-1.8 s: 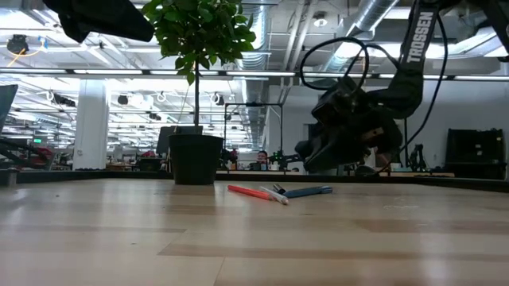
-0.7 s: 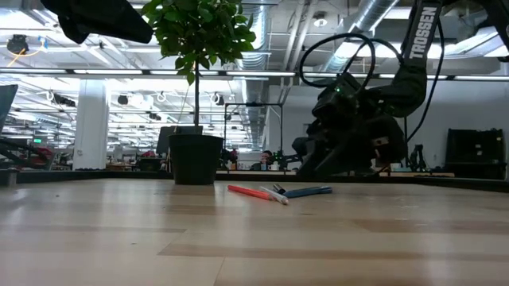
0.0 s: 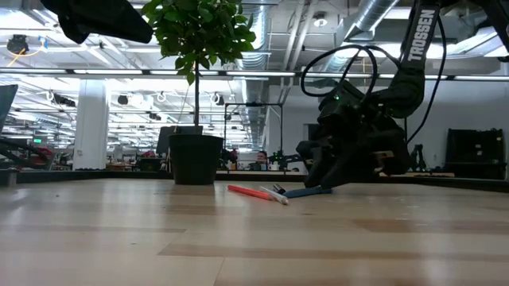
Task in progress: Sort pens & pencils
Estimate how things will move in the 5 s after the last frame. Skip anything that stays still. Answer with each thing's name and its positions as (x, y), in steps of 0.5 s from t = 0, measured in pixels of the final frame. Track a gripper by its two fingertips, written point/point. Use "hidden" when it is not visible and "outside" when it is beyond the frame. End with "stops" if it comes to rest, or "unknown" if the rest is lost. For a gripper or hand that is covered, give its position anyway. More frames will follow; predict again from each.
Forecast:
blue pen: (305, 192) (305, 192) (304, 192) (301, 191) (298, 157) (299, 64) (325, 18) (334, 16) hidden hidden hidden
robot's left gripper: (150, 40)/(151, 36) (150, 40)/(151, 36) (148, 42)/(149, 38) (148, 42)/(149, 38) (148, 42)/(149, 38) (151, 38)/(152, 35) (151, 38)/(152, 36) (152, 37)/(153, 35) (159, 31)/(162, 28) (164, 31)/(168, 29) (164, 18)/(168, 16)
robot's right gripper: (321, 185)/(305, 184) (322, 195)/(304, 194) (317, 193)/(306, 193) (315, 192)/(310, 192) (302, 157)/(298, 158) (308, 63)/(305, 66) (330, 17)/(326, 21) (342, 1)/(337, 5) outside outside outside

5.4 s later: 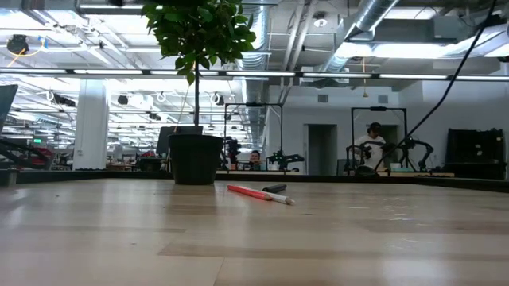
robot's left gripper: (198, 5)/(201, 3) outside outside outside outside outside outside outside outside outside outside

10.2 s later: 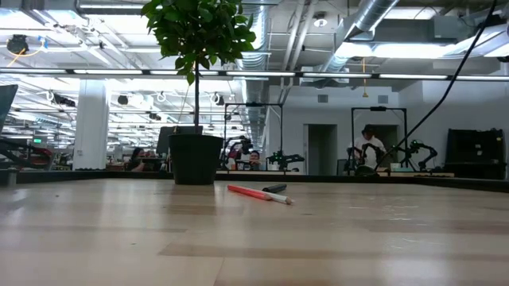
robot's left gripper: outside outside (148, 57)/(148, 55) (176, 64)/(173, 60) (157, 113)/(152, 111) (154, 111)/(147, 109) (154, 110)/(147, 108) (146, 109)/(138, 106) stops
robot's right gripper: outside outside (294, 55)/(294, 55) (322, 128)/(320, 129) (301, 157)/(298, 156) (296, 170)/(292, 168) (280, 149)/(277, 147) (280, 154)/(272, 150) (290, 181)/(274, 172) (291, 180)/(278, 173) (290, 181)/(278, 175)

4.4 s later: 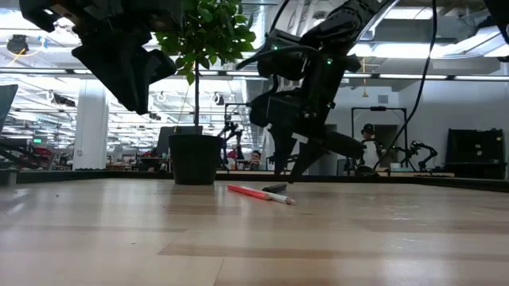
black pen: (274, 188) (274, 188) (271, 189) (267, 189) (264, 189) (260, 189) (255, 169) (270, 140) hidden hidden hidden
red pencil: (249, 192) (249, 192) (240, 193) (231, 193) (204, 193) (177, 192) stops
white pencil: (267, 195) (267, 195) (252, 195) (237, 195) (228, 195) (220, 195) stops
robot's left gripper: (142, 112)/(134, 109) (144, 111)/(136, 108) (144, 110)/(137, 107) (144, 110)/(136, 107) (144, 110)/(136, 107) (147, 111)/(140, 109) (147, 113)/(141, 111) (143, 83)/(138, 80) (145, 44)/(139, 39) (162, 38)/(157, 34) (176, 24)/(172, 20)
robot's right gripper: (291, 180)/(277, 173) (291, 180)/(278, 173) (288, 191)/(275, 185) (288, 190)/(280, 188) (287, 191)/(281, 189) (284, 191)/(279, 189) (279, 171)/(274, 171) (300, 143)/(294, 144) (265, 48)/(260, 52) outside outside

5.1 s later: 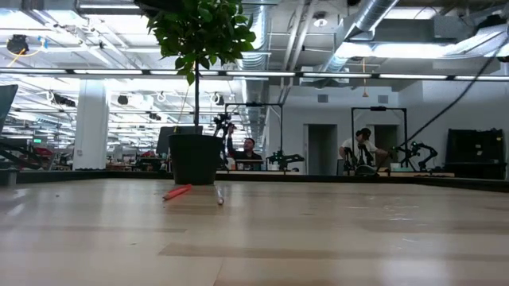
black pen: hidden hidden hidden hidden (275, 12) (271, 10) (268, 12) (258, 20) (246, 21) (243, 18) (240, 17)
robot's left gripper: (183, 13)/(180, 9) (214, 12)/(212, 7) (220, 24)/(221, 17) outside (208, 2)/outside outside outside outside outside outside outside
robot's right gripper: outside outside outside (286, 10)/(283, 13) (274, 16)/(273, 19) (273, 11)/(271, 14) (273, 11)/(271, 14) (260, 22)/(259, 25) (248, 24)/(247, 27) (243, 19)/(243, 22) (242, 21)/(242, 23)

